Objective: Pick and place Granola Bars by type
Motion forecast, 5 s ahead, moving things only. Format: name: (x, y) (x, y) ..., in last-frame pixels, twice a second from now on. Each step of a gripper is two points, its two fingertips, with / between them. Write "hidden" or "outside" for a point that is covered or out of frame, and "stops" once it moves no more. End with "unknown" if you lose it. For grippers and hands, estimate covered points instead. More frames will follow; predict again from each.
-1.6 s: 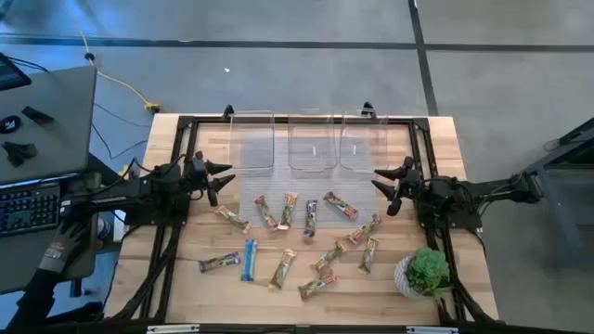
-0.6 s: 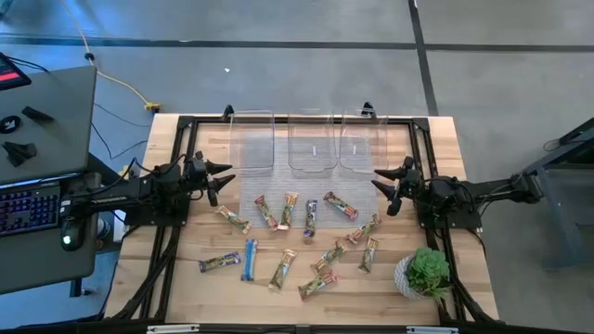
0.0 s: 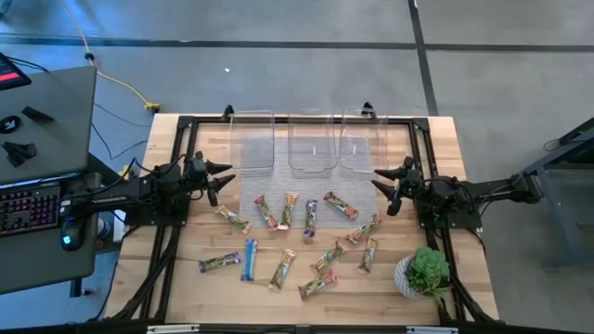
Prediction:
robot's left gripper: (232, 167)/(235, 175) (232, 167)/(235, 175) (232, 167)/(235, 175) (232, 167)/(235, 175) (232, 167)/(235, 175) (232, 167)/(235, 175) (232, 166)/(235, 174) (234, 169)/(236, 178) (233, 167)/(236, 175) (219, 147)/(221, 157) (213, 134)/(217, 143)
robot's right gripper: (371, 180)/(374, 172) (371, 180)/(374, 172) (371, 180)/(374, 172) (371, 180)/(374, 172) (371, 180)/(374, 172) (371, 181)/(374, 171) (371, 180)/(375, 171) (372, 182)/(376, 171) (377, 172)/(381, 163) (364, 174)/(366, 164) (341, 202)/(343, 194)

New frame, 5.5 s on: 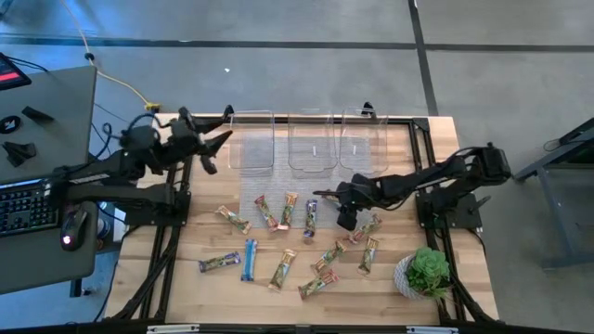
red-ended granola bar: (341, 206) hidden hidden hidden hidden hidden hidden (361, 150) stops
robot's left gripper: (229, 121)/(234, 131) (243, 127)/(248, 137) (243, 127)/(248, 137) (243, 128)/(248, 139) (243, 128)/(248, 138) (243, 131)/(248, 142) stops
robot's right gripper: (337, 208)/(340, 199) (338, 201)/(341, 192) (338, 208)/(340, 199) (332, 206)/(333, 202) (318, 187)/(318, 185) (356, 139)/(358, 137) (364, 150)/(366, 148) (359, 147)/(363, 142) (339, 204)/(336, 197) (367, 231)/(364, 225) (367, 230)/(364, 224)

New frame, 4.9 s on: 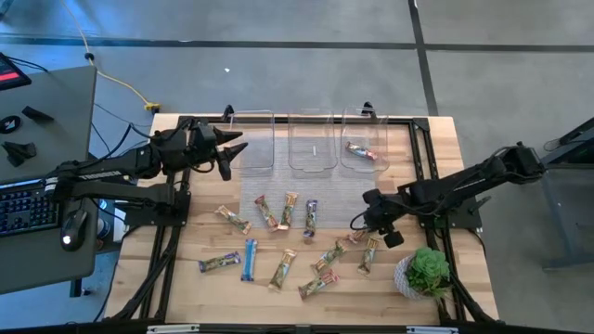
red-ended granola bar: (364, 229) (364, 229) (364, 229) (363, 229) (354, 223) hidden hidden hidden (365, 142) hidden (363, 139)
robot's left gripper: (243, 134)/(248, 143) (241, 131)/(247, 140) (241, 135)/(246, 144) (241, 136)/(246, 145) (241, 136)/(246, 145) (241, 136)/(246, 145) (241, 136)/(246, 145) (241, 136)/(246, 145) (241, 136)/(246, 145) (241, 136)/(246, 145) (248, 172)/(249, 182)
robot's right gripper: (368, 231)/(365, 224) (359, 227)/(357, 220) (368, 231)/(367, 221) (371, 230)/(369, 219) (363, 230)/(362, 224) (353, 165)/(354, 159) (370, 148)/(373, 143) (367, 146)/(370, 142) (368, 142)/(372, 136) (352, 138)/(355, 131) (321, 179)/(320, 170)

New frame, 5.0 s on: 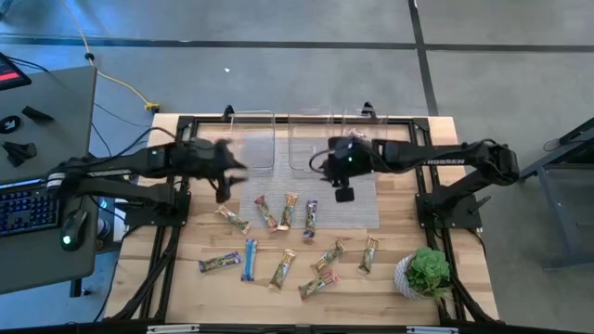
red-ended granola bar: (266, 212) (266, 212) (267, 212) (268, 212) (273, 208) (295, 192) (297, 193) (300, 189) (301, 190) stops
robot's left gripper: (248, 172)/(249, 182) (263, 203)/(258, 212) (269, 208)/(263, 216) (270, 207)/(266, 214) (277, 205)/(275, 208) (300, 187)/(299, 191) (293, 184)/(292, 188) (299, 182)/(299, 186) (302, 185)/(302, 189) stops
robot's right gripper: (321, 179)/(320, 170) (324, 181)/(323, 173) (324, 181)/(323, 173) (324, 182)/(323, 173) (319, 186)/(318, 177) (309, 193)/(307, 184) (311, 197)/(309, 189) (308, 199)/(307, 190) (312, 190)/(312, 182) (311, 191)/(311, 185) (311, 192)/(311, 189)

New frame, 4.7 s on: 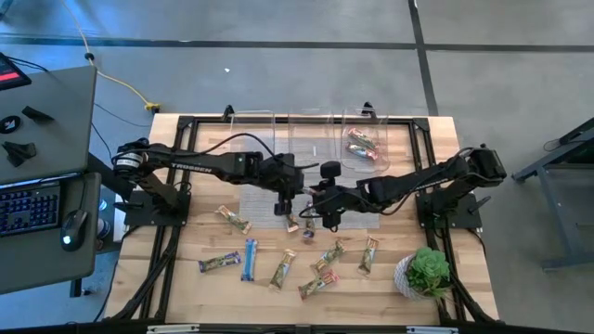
red-ended granola bar: (303, 192) (305, 193) (305, 193) hidden hidden hidden (363, 137) hidden (365, 135) stops
robot's left gripper: (304, 187)/(304, 191) (304, 188)/(303, 193) (301, 177)/(302, 189) (294, 160)/(296, 173) (290, 159)/(293, 172) (290, 160)/(293, 173) (290, 160)/(292, 173) (271, 164)/(273, 176) (252, 170)/(255, 182) (247, 161)/(252, 173) (253, 168)/(258, 180)
robot's right gripper: (311, 192)/(311, 188) (311, 192)/(311, 189) (317, 190)/(317, 187) (353, 144)/(354, 142) (369, 147)/(370, 145) (366, 146)/(369, 141) (381, 129)/(385, 120) (343, 155)/(347, 147) (328, 203)/(326, 194) (327, 260)/(322, 251) (326, 277)/(321, 267)

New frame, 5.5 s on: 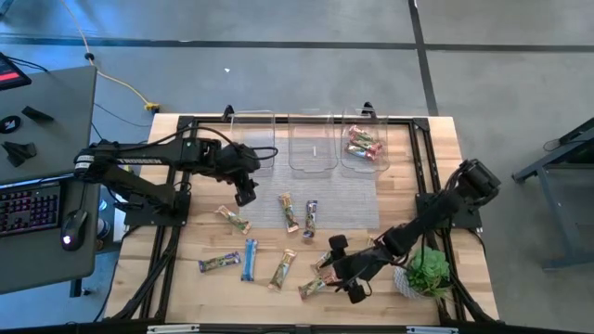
red-ended granola bar: (317, 285) (317, 285) (317, 285) (321, 266) (358, 166) hidden hidden hidden (358, 161) stops
robot's left gripper: (254, 172)/(258, 184) (260, 176)/(264, 187) (262, 177)/(265, 188) (262, 177)/(265, 188) (262, 178)/(265, 189) (262, 178)/(265, 189) (262, 178)/(265, 189) (262, 180)/(265, 191) (244, 195)/(247, 208) (230, 219)/(235, 230) (250, 231)/(254, 242)
robot's right gripper: (326, 286)/(320, 271) (321, 291)/(315, 276) (320, 291)/(316, 281) (311, 281)/(308, 274) (355, 160)/(359, 155) (360, 143)/(364, 139) (361, 155)/(364, 152) (360, 153)/(365, 147) (352, 159)/(356, 152) (343, 200)/(343, 191) (341, 220)/(340, 211)

